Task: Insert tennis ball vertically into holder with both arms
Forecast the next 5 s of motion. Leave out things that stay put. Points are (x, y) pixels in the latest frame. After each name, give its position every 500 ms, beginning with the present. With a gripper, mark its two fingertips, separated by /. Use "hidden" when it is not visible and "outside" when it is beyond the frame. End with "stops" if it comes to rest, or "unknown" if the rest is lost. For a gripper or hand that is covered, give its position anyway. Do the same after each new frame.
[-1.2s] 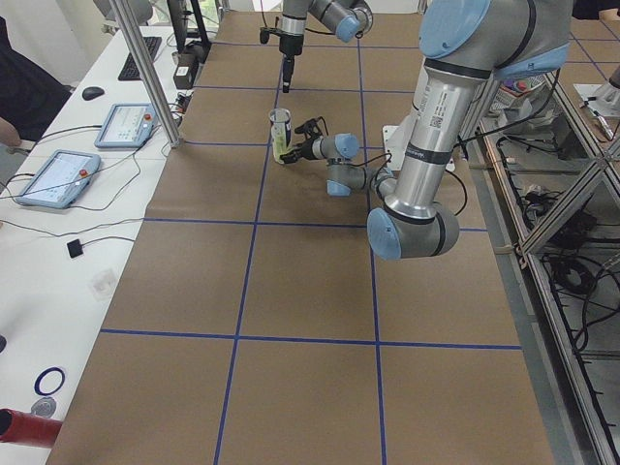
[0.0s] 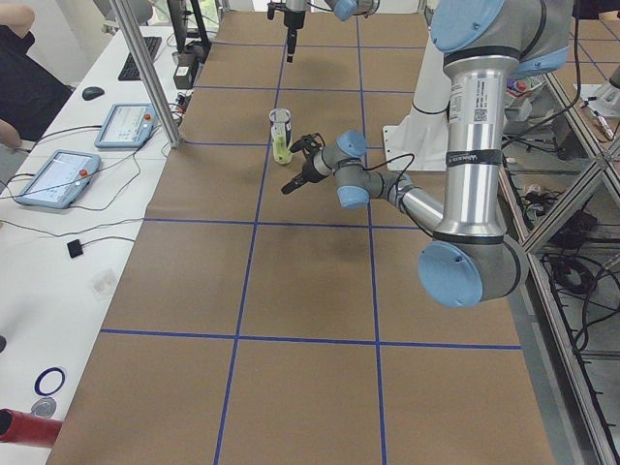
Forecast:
robot's left gripper: (275, 198)/(291, 186) (226, 243)/(242, 224) (211, 279)/(229, 256) (227, 298)/(241, 273) (240, 306)/(255, 277) (251, 335)/(260, 301) (256, 353)/(264, 318) (252, 346)/(260, 311) (252, 345)/(259, 311) (252, 338)/(259, 303) (255, 338)/(261, 303)
robot's right gripper: (288, 61)/(288, 51) (279, 45)/(276, 34) (271, 21)/(270, 11) (277, 18)/(277, 8) (283, 23)/(284, 14) (286, 26)/(287, 18) (287, 25)/(288, 18) (291, 22)/(292, 16) (297, 12)/(300, 6) (306, 9)/(309, 2) (306, 8)/(309, 1)

